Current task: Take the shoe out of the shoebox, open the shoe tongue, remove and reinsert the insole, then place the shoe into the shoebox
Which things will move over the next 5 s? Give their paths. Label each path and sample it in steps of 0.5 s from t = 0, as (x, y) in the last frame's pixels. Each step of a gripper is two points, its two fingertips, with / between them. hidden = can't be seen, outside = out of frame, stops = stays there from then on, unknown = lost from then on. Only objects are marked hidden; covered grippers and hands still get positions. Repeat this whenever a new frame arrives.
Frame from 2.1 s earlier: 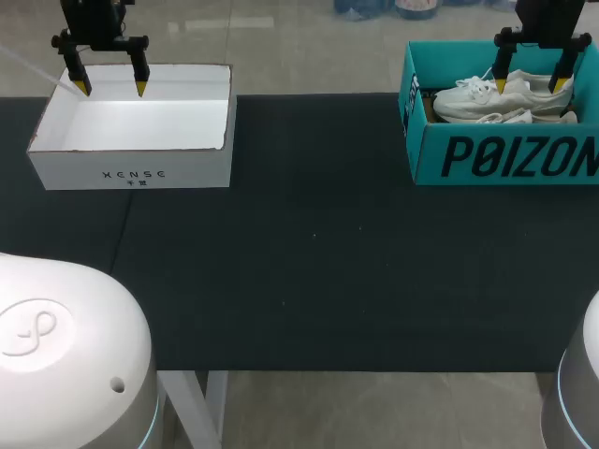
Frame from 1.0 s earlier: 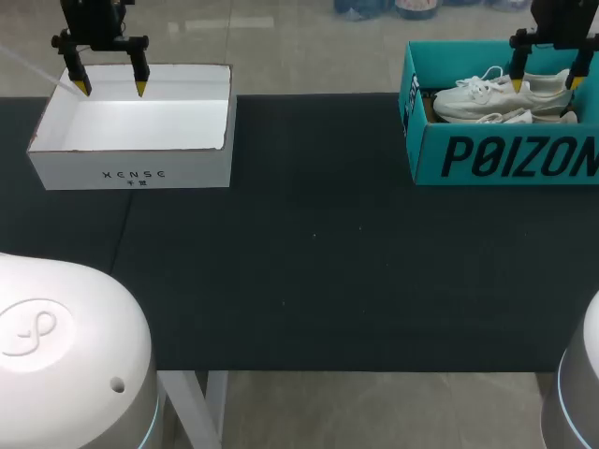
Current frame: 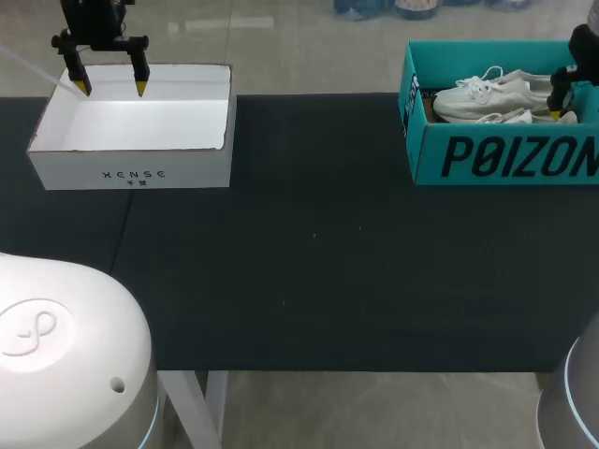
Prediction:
white sneaker: (507, 138) (508, 137) (509, 137) (510, 137) (513, 125) (516, 114) (519, 96) (521, 70) (505, 78) (462, 137) (419, 197)
robot's right gripper: (555, 120)/(597, 116) (556, 122)/(597, 119) (555, 131)/(591, 128) (572, 131)/(577, 130) (569, 120)/(574, 119) (575, 94)/(580, 93) (578, 59)/(582, 59) (593, 23)/(597, 23) (595, 21)/outside (559, 95)/(565, 97) (502, 173)/(507, 175)

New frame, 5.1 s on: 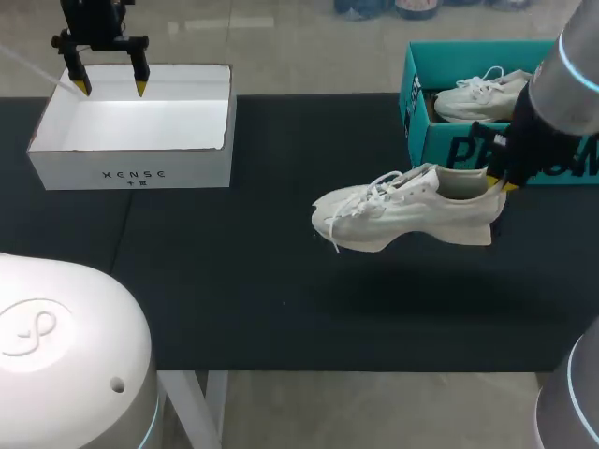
white sneaker: (410, 209) (385, 240) (378, 246) (375, 248) stops
blue and black insole: hidden (384, 247) (377, 252) (374, 254) stops
robot's right gripper: (492, 184)/(497, 186) (459, 219)/(464, 220) (449, 226)/(454, 228) (443, 236)/(447, 238) (434, 220)/(472, 234) (439, 212)/(484, 211) (447, 223)/(481, 206) (461, 229)/(480, 200) (483, 244)/(481, 202) (497, 251)/(476, 204) (496, 249)/(475, 201)

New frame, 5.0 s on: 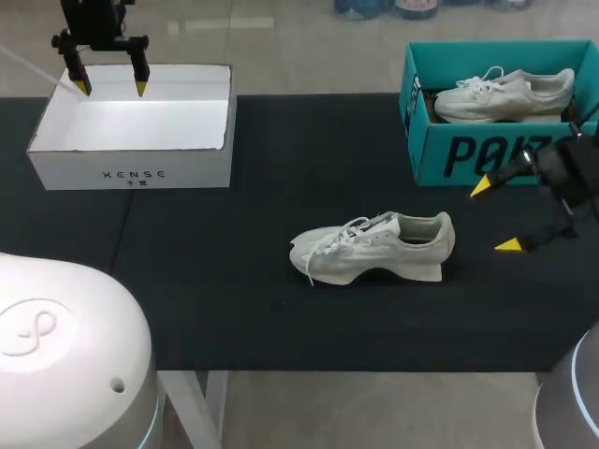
robot's left gripper: (93, 94)/(140, 94) (93, 94)/(140, 93) (93, 94)/(140, 93) (93, 94)/(140, 93) (93, 94)/(140, 93) (93, 94)/(140, 93) (93, 94)/(140, 93) (93, 94)/(140, 93) (93, 94)/(140, 93) (93, 94)/(140, 93) (164, 112)/(212, 113)
robot's right gripper: (496, 249)/(475, 201) (499, 250)/(486, 207) (497, 262)/(486, 223) (479, 266)/(470, 227) (466, 263)/(458, 226) (451, 269)/(443, 232) (434, 271)/(427, 235) (429, 275)/(421, 239) stops

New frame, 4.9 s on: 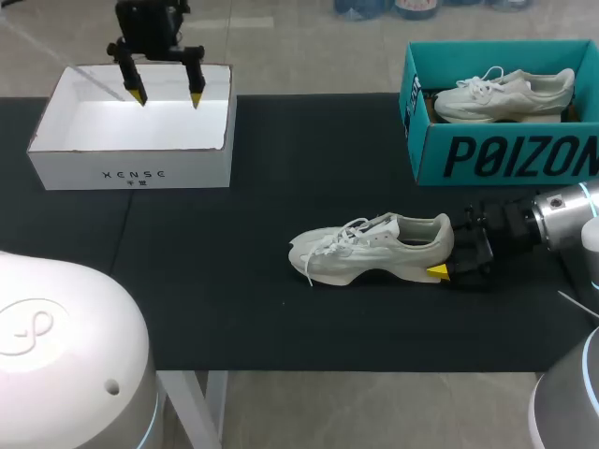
robot's left gripper: (147, 103)/(193, 104) (237, 154)/(286, 152) (256, 166)/(306, 164) (256, 167)/(306, 164) (294, 183)/(344, 186) (337, 201)/(386, 206) (361, 215)/(409, 223) (352, 224)/(400, 229) (368, 231)/(396, 232) (374, 224)/(375, 224) (349, 215)/(350, 215)

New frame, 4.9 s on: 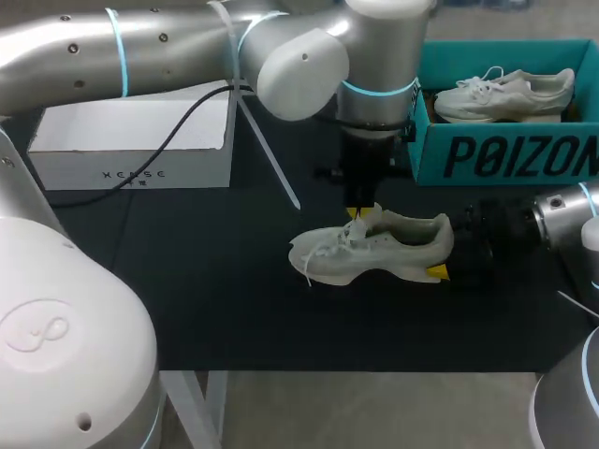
robot's left gripper: (358, 215)/(359, 215) (320, 225)/(321, 225) (310, 220)/(343, 216) (326, 190)/(376, 197) (338, 184)/(378, 209) (344, 174)/(363, 209) (367, 186)/(370, 207) (385, 217)/(385, 217) (386, 223)/(386, 223) (387, 239)/(387, 239) (390, 254)/(390, 254)

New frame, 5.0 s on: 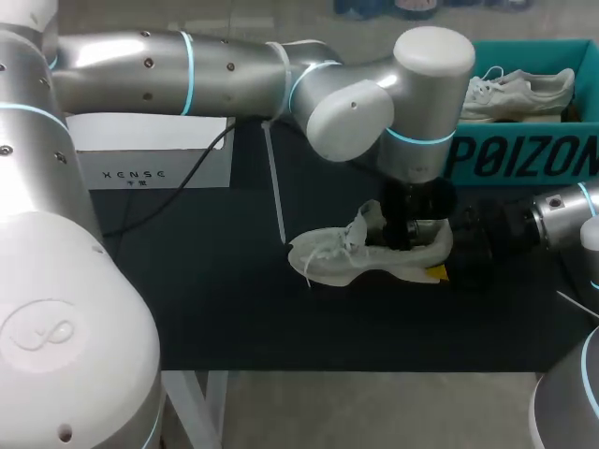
blue and black insole: (372, 256) (372, 256) (372, 256) (372, 256) (372, 255) (374, 250) (375, 245) stops
robot's left gripper: (390, 254)/(390, 254) (390, 251)/(392, 259) (389, 256)/(391, 269) (386, 263)/(386, 267) (385, 261)/(385, 264) (388, 248)/(388, 249) (390, 235)/(390, 236) (387, 233)/(387, 234) (392, 231)/(392, 232) (402, 234)/(402, 234) (388, 241)/(388, 241)

